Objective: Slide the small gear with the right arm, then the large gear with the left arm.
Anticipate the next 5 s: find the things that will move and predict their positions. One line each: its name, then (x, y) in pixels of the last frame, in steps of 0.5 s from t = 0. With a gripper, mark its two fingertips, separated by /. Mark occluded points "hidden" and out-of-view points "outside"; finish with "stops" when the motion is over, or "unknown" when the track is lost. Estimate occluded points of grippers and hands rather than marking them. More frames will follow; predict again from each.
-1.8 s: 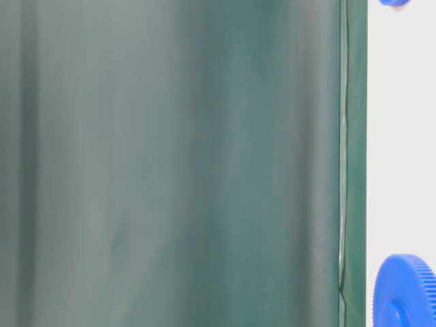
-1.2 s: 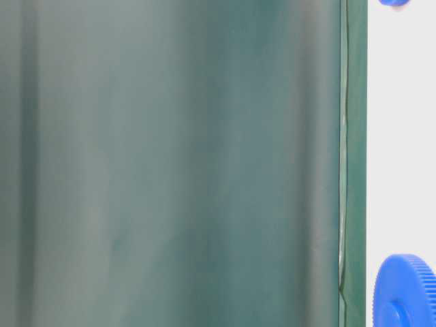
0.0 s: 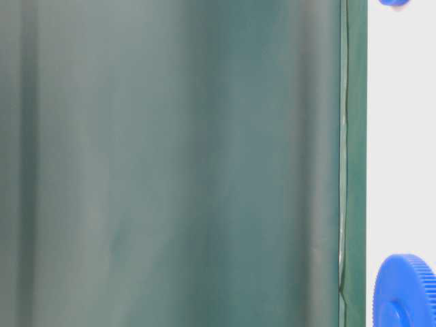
small blue gear: (394, 1) (394, 2) (393, 3) (389, 3) (387, 5) (403, 38) (415, 213) (419, 267) (418, 266) (417, 261) (417, 261)
large blue gear: (405, 316) (405, 316) (405, 316) (405, 316) (405, 316) (405, 316) (399, 322) (398, 325) stops
right gripper: outside outside outside outside outside (386, 52)/(388, 48) (394, 220)/(397, 215) (398, 277)/(401, 272) (380, 280)/(383, 275) (357, 280)/(361, 275) (335, 286)/(340, 280)

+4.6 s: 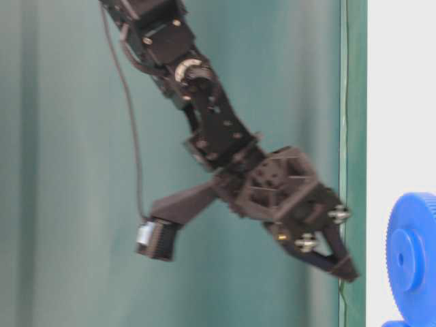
small blue gear: (417, 260) (417, 261) (418, 262) (417, 246) (412, 164) (409, 53) (407, 3) hidden hidden hidden hidden
right gripper: (353, 280)/(357, 275) (341, 285)/(346, 279) (372, 279)/(377, 274) (397, 257)/(401, 252) (391, 167)/(394, 162) outside outside outside outside outside outside

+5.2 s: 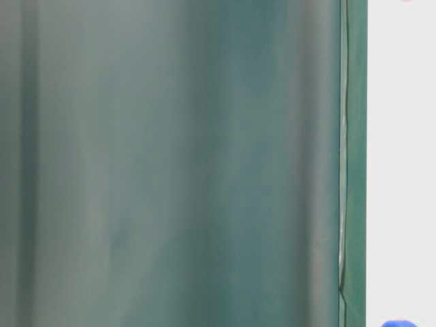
large blue gear: (399, 326) (399, 326) (399, 326) (399, 326) (399, 326) (399, 326) hidden hidden hidden (402, 212) (406, 75)
left gripper: outside outside outside outside outside outside outside outside outside (381, 209)/(381, 215) (386, 71)/(386, 77)

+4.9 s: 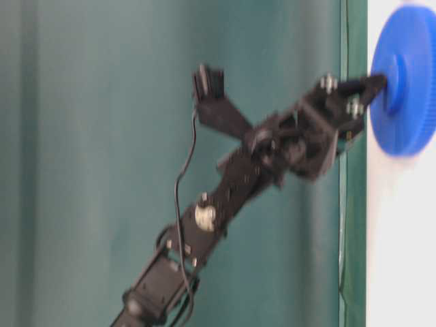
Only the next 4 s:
large blue gear: (406, 81) (407, 48) (407, 50) (412, 132) (405, 285) (398, 321) stops
left gripper: (385, 78)/(386, 84) (388, 41)/(390, 48) (389, 44)/(390, 50) (392, 130)/(393, 136) (387, 275)/(388, 281) outside outside outside outside

